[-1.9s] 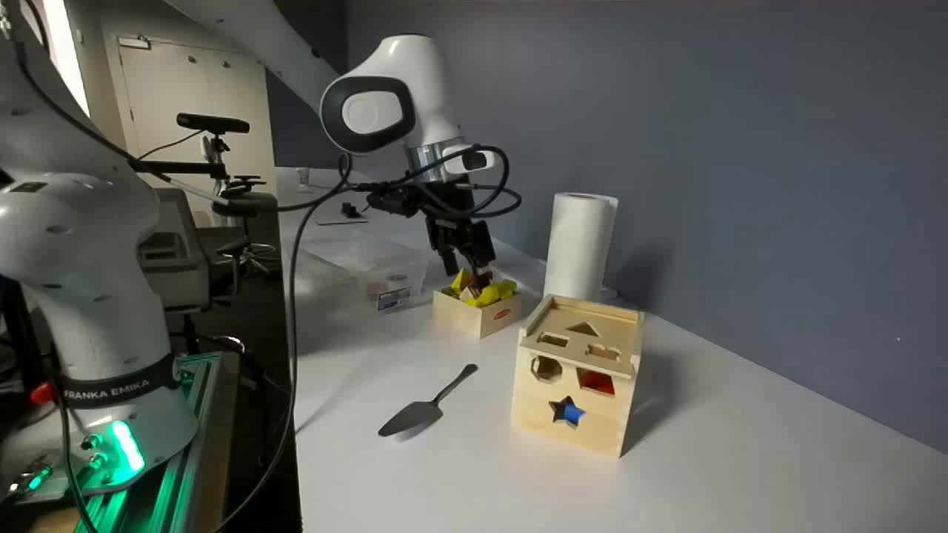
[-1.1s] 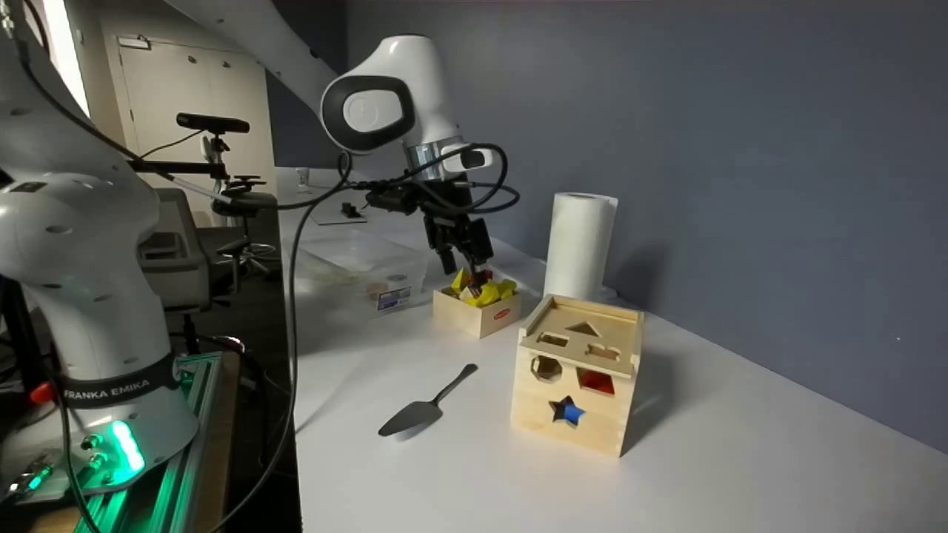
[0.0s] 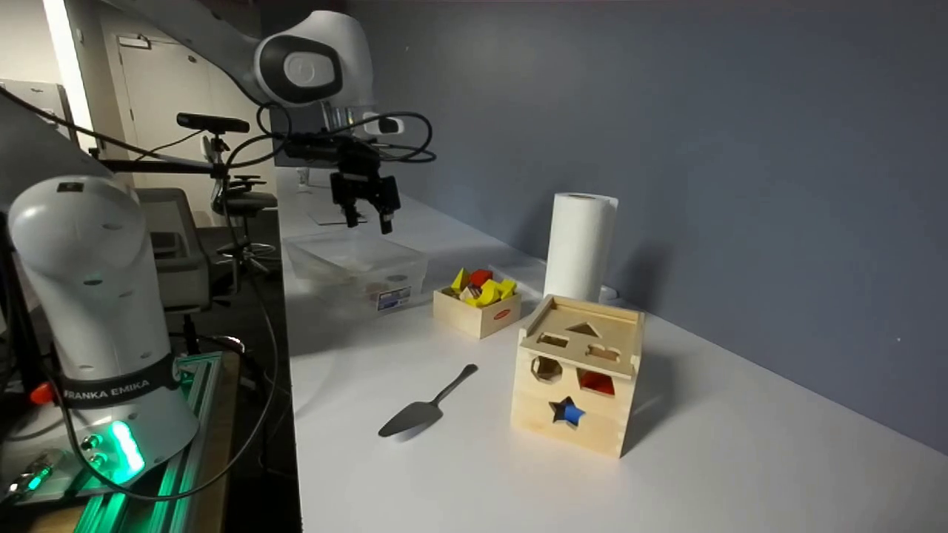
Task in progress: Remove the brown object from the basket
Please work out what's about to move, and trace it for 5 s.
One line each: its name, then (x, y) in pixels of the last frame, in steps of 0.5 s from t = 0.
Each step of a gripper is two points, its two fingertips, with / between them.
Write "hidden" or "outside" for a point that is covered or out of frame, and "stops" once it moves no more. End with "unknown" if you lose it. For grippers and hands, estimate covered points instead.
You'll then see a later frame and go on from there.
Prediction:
gripper: (388, 232)/(357, 227) (382, 231)/(350, 226) (361, 236)/(323, 231) (364, 248)/(326, 245) (375, 270)/(337, 269) (387, 284)/(348, 286) (391, 284)/(353, 287) (402, 292)/(363, 298) (403, 295)/(366, 303) (404, 293)/(368, 303) (401, 300)/(371, 308)

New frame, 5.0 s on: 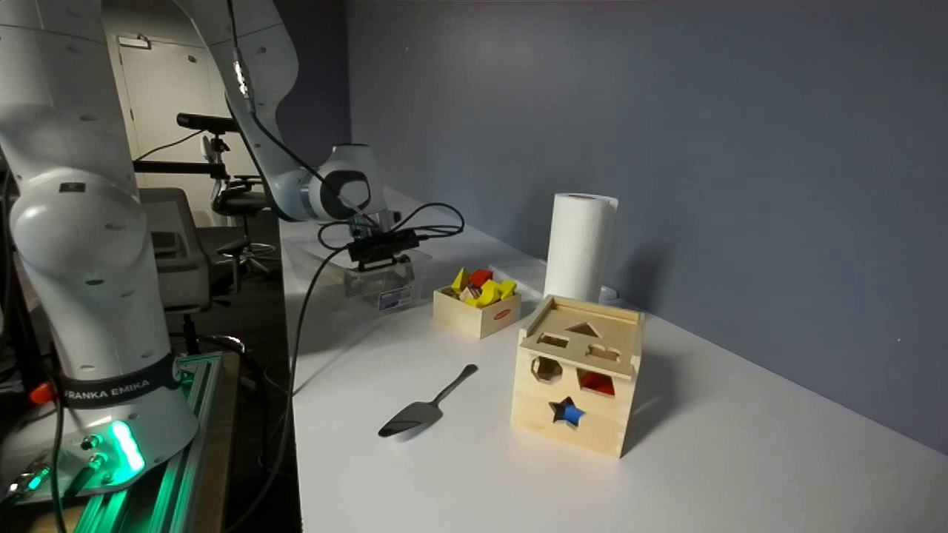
brown toy toast slice: (381, 289) (387, 282) (395, 271) (400, 246) (432, 212) (458, 240) (440, 268) (419, 304) (418, 330) (424, 332) (430, 334)
gripper: (401, 300)/(371, 308) (402, 292)/(379, 300) (410, 274)/(388, 282) (407, 244)/(385, 252) (445, 204)/(422, 215) (479, 234)/(453, 245) (466, 261)/(439, 268) (447, 299)/(420, 302) (443, 326)/(417, 325) (443, 337)/(420, 334) (453, 334)/(431, 330)

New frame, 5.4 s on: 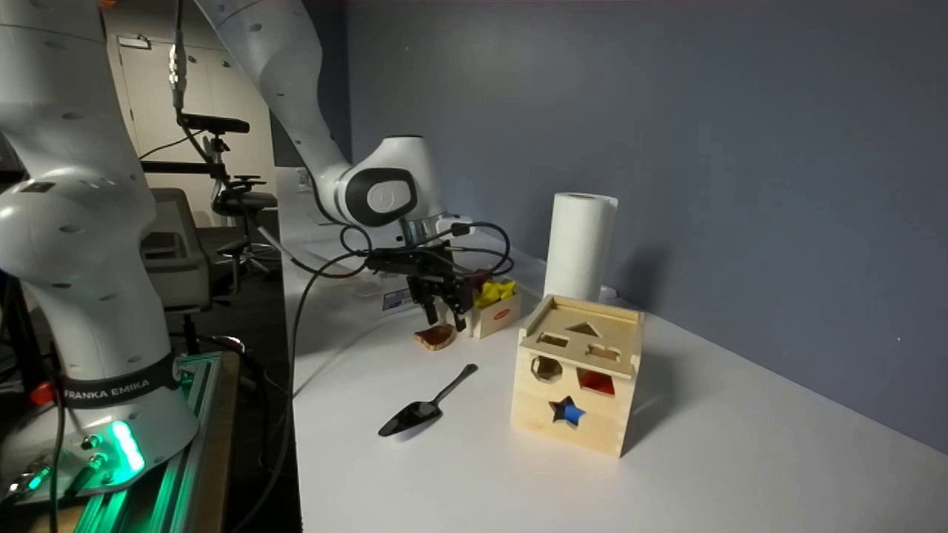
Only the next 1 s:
gripper: (461, 328)/(436, 323) (465, 302)/(429, 298) (458, 261)/(415, 261)

